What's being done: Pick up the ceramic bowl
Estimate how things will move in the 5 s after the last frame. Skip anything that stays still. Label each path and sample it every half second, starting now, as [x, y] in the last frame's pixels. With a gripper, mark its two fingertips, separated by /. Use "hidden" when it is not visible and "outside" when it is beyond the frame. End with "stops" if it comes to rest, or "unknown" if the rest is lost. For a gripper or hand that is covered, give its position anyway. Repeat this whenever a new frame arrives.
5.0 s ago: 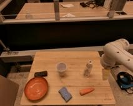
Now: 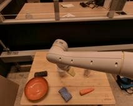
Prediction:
robot's right gripper: [73, 76]/[60, 68] [72, 76]/[57, 70] [71, 77]/[56, 72] [70, 78]/[54, 74] [69, 78]/[53, 77] [67, 79]/[51, 79] [65, 81]/[49, 82] [63, 82]/[47, 85] [63, 83]/[46, 87] [62, 84]/[45, 88] [61, 84]/[45, 89]

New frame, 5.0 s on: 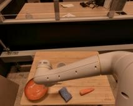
robot's right gripper: [61, 84]/[45, 89] [60, 85]/[44, 90] [60, 85]/[44, 91] [59, 85]/[44, 92] [58, 86]/[44, 92] [58, 86]/[43, 93] [57, 87]/[43, 93] [55, 88]/[43, 94] [54, 89]/[43, 94] [54, 89]/[42, 94] [53, 89]/[42, 95]

